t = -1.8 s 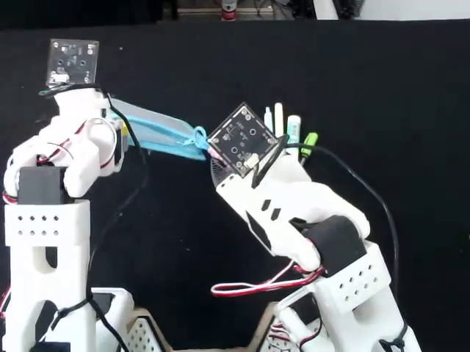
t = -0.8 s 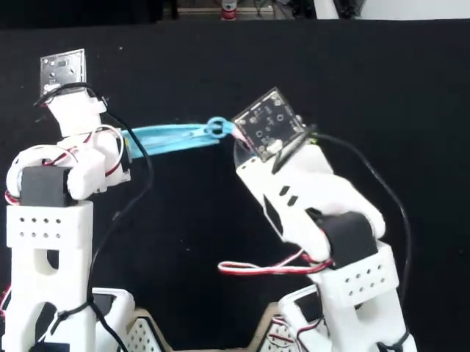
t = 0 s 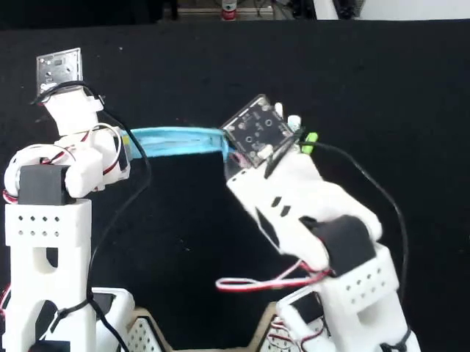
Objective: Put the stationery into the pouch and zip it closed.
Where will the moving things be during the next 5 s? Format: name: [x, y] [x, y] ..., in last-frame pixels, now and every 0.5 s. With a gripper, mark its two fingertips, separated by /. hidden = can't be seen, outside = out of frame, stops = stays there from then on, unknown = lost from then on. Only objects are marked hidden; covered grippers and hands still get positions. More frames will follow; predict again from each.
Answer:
blue mesh zipper pouch: [169, 142] [166, 148] [163, 154] [162, 156] [162, 156] [162, 152] [159, 146] [154, 144] [156, 147] [156, 147] [160, 149]
left gripper: [114, 144]/[118, 142] [113, 144]/[117, 142] [112, 144]/[116, 142] [112, 144]/[116, 142] [112, 144]/[116, 142] [112, 144]/[116, 142] [109, 139]/[114, 137] [104, 128]/[109, 128] [106, 123]/[111, 123] [104, 126]/[109, 126] [111, 135]/[116, 135]
right gripper: [228, 153]/[237, 145] [233, 163]/[245, 148] [237, 174]/[252, 151] [206, 205]/[233, 165] [177, 217]/[210, 167] [181, 195]/[203, 164] [192, 173]/[201, 164] [193, 166]/[199, 160] [193, 168]/[199, 162] [194, 168]/[200, 162] [199, 165]/[205, 159]

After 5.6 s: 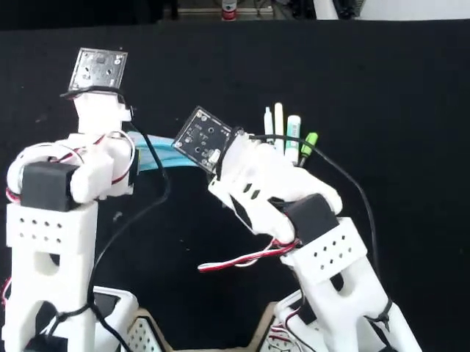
white and teal glue stick: [292, 141] [292, 141] [292, 141] [292, 141] [292, 141] [292, 139] [297, 137] [319, 164] [330, 216] [334, 228] [344, 231]
left gripper: [119, 146]/[124, 147] [115, 147]/[120, 147] [115, 156]/[120, 156] [116, 159]/[121, 159] stops
right gripper: [205, 161]/[211, 155] [210, 173]/[232, 150] [279, 140]/[308, 133] [284, 128]/[309, 125] [283, 123]/[305, 123] [284, 126]/[300, 126] [289, 121]/[305, 122] [310, 142]/[326, 142] [319, 197]/[335, 194] [321, 209]/[337, 205] [335, 212]/[351, 212]

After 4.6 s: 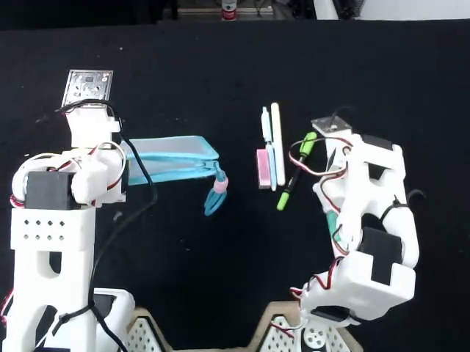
white and teal glue stick: [334, 228] [346, 232] [353, 237] [372, 235] hidden [191, 160] [172, 158] [165, 164] hidden hidden hidden
right gripper: [321, 210]/[337, 205] [339, 213]/[355, 213] [345, 220]/[361, 220] [364, 217]/[381, 221] [293, 190]/[313, 180] [176, 163]/[198, 141] [157, 161]/[175, 140] [150, 167]/[166, 147] [157, 172]/[178, 146] [196, 155]/[216, 135] [259, 148]/[283, 140]

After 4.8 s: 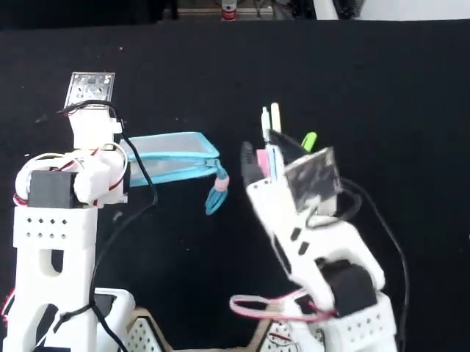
pink eraser: [263, 169] [263, 169] [263, 169] [263, 169] [263, 169] [263, 171] [264, 174] [264, 176] [300, 185] hidden hidden
right gripper: [245, 142]/[269, 131] [278, 155]/[304, 154] [287, 163]/[312, 160] [275, 162]/[300, 158] [259, 159]/[283, 154] [256, 161]/[274, 156] [255, 164]/[270, 160] [255, 167]/[269, 162] [292, 175]/[306, 173] [347, 198]/[361, 200] [364, 216]/[378, 219]

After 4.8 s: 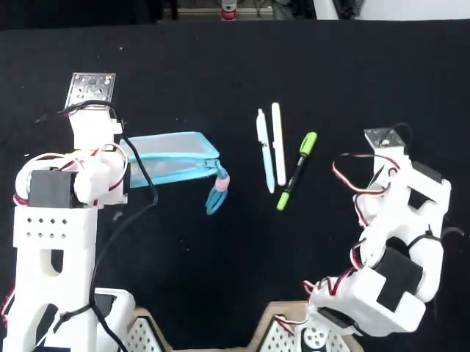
pink eraser: hidden hidden hidden hidden hidden hidden hidden hidden [204, 150] [166, 143] [163, 149]
right gripper: [365, 215]/[379, 219] [363, 217]/[377, 220] [361, 220]/[375, 221] [360, 222]/[373, 222] [360, 223]/[373, 223] [361, 224]/[375, 223] [362, 211]/[377, 210] [287, 175]/[303, 167] [188, 145]/[206, 131] [151, 138]/[167, 123] [149, 143]/[163, 130]

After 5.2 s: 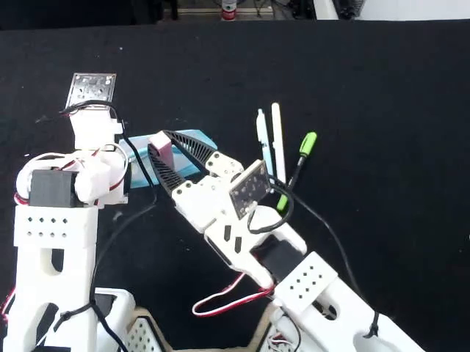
pink eraser: [163, 150] [177, 161] [178, 165] hidden hidden hidden hidden hidden hidden hidden hidden
green and black highlighter: [297, 172] [297, 172] [297, 172] [297, 172] [297, 172] [297, 172] [297, 172] [297, 172] [301, 172] [320, 177] hidden
right gripper: [149, 144]/[164, 131] [163, 158]/[178, 144] [164, 164]/[178, 150] [171, 168]/[190, 147] [227, 155]/[253, 138] [302, 134]/[333, 133] [297, 139]/[325, 143] [299, 141]/[321, 145] [301, 144]/[317, 146] [308, 147]/[319, 147] [339, 186]/[348, 184]

